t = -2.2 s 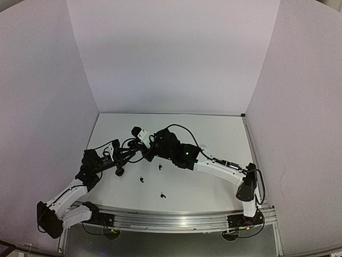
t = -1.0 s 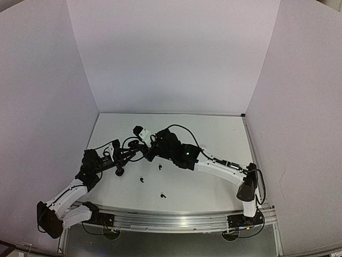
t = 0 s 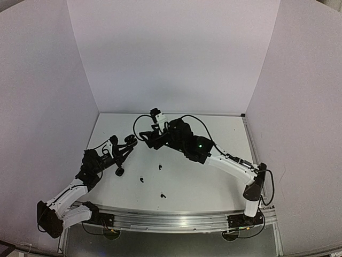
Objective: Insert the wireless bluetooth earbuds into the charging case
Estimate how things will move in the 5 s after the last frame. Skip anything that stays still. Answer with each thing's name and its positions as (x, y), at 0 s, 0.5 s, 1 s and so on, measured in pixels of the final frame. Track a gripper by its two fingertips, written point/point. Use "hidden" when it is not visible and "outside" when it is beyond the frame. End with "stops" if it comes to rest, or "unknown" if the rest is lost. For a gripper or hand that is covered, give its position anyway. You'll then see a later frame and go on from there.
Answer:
black oval charging case: (131, 140) (129, 139) (128, 139) (128, 139) (128, 139) (128, 139) (128, 140) (129, 140) (128, 140) (128, 139) (125, 135)
left gripper: (131, 143)/(134, 147) (129, 142)/(132, 146) (128, 142)/(132, 146) (128, 142)/(131, 146) (128, 142)/(131, 146) (128, 143)/(131, 146) (128, 143)/(131, 147) (129, 143)/(132, 147) (128, 143)/(132, 147) (128, 142)/(131, 146) (125, 138)/(129, 141)
right gripper: (139, 134)/(145, 132) (151, 140)/(157, 138) (154, 153)/(160, 152) (156, 167)/(163, 165) (157, 169)/(164, 168) (158, 169)/(163, 167) (159, 169)/(161, 167) (159, 168)/(161, 167) (157, 160)/(159, 159) (155, 149)/(158, 148) (143, 128)/(145, 126)

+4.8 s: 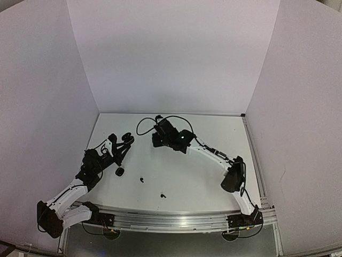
black oval charging case: (128, 138) (122, 131) (120, 129) (120, 128) (120, 128) (121, 129) (121, 129) (122, 129) (123, 130) stops
left gripper: (128, 142)/(131, 146) (122, 134)/(126, 137) (121, 133)/(125, 135) (121, 133)/(125, 135) (121, 133)/(125, 135) (121, 133)/(125, 136) (121, 133)/(126, 136) (122, 134)/(126, 136) (123, 134)/(127, 137) stops
right gripper: (154, 143)/(157, 142) (127, 125)/(128, 123) (119, 125)/(120, 123) (118, 126)/(119, 125) (118, 128)/(119, 127) (118, 131)/(119, 129) (118, 130)/(119, 128) (119, 130)/(120, 129) (120, 132)/(122, 130) (122, 133)/(123, 131) (123, 133)/(125, 130)

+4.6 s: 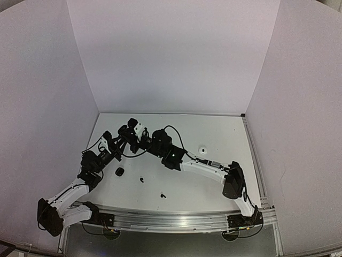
black oval charging case: (124, 131) (124, 131) (125, 131) (128, 135) (132, 140) (136, 145) (138, 145) (140, 146) stops
left gripper: (124, 135)/(128, 138) (124, 135)/(128, 139) (124, 135)/(128, 139) (127, 138)/(130, 143) (131, 143)/(133, 147) (135, 147)/(136, 152) (137, 147)/(138, 152) (139, 148)/(140, 153) stops
right gripper: (122, 133)/(123, 131) (123, 133)/(125, 130) (123, 134)/(126, 129) (126, 132)/(130, 127) (129, 128)/(133, 125) (132, 124)/(137, 123) (137, 133)/(142, 128) (142, 143)/(146, 134) (143, 152)/(148, 140) (141, 152)/(145, 143) (141, 150)/(142, 145)

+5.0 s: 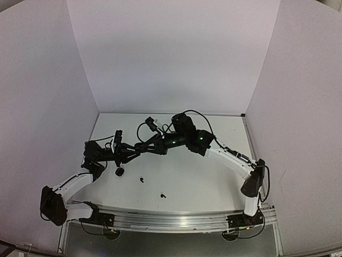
black oval charging case: (141, 147) (157, 144) (174, 141) (185, 149) stops
left gripper: (139, 149)/(140, 154) (135, 145)/(140, 153) (131, 141)/(140, 152) (130, 142)/(140, 153) (131, 143)/(141, 154) (131, 143)/(142, 154) (131, 143)/(142, 154) (130, 143)/(141, 154) (125, 148)/(137, 159) (115, 166)/(125, 174) (117, 169)/(124, 174)
right gripper: (141, 150)/(142, 145) (158, 147)/(159, 142) (175, 143)/(176, 138) (186, 151)/(186, 146) (185, 152)/(185, 147) (184, 152)/(184, 147) (184, 152)/(182, 148) (187, 150)/(180, 148) (185, 140)/(177, 139) (182, 135)/(173, 132) (182, 136)/(173, 133)

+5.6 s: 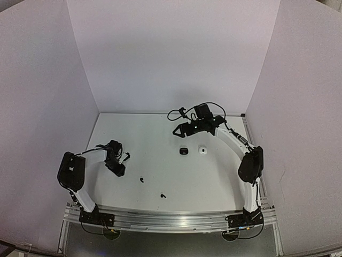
black rounded charging case: (120, 172) (124, 154) (134, 147) (137, 148) (137, 149) (139, 148) (142, 142) (145, 136) stops
left gripper: (118, 170)/(123, 175) (122, 153)/(127, 157) (134, 144)/(135, 152) (137, 145)/(138, 153) (137, 144)/(139, 153) (140, 140)/(143, 154) (140, 138)/(143, 151) (140, 137)/(144, 148) (142, 137)/(145, 146) stops
right gripper: (182, 137)/(173, 133) (166, 134)/(158, 129) (141, 149)/(137, 142) (140, 150)/(136, 143) (138, 152)/(135, 146) (138, 151)/(137, 146) (142, 145)/(141, 139) (145, 139)/(145, 132) stops

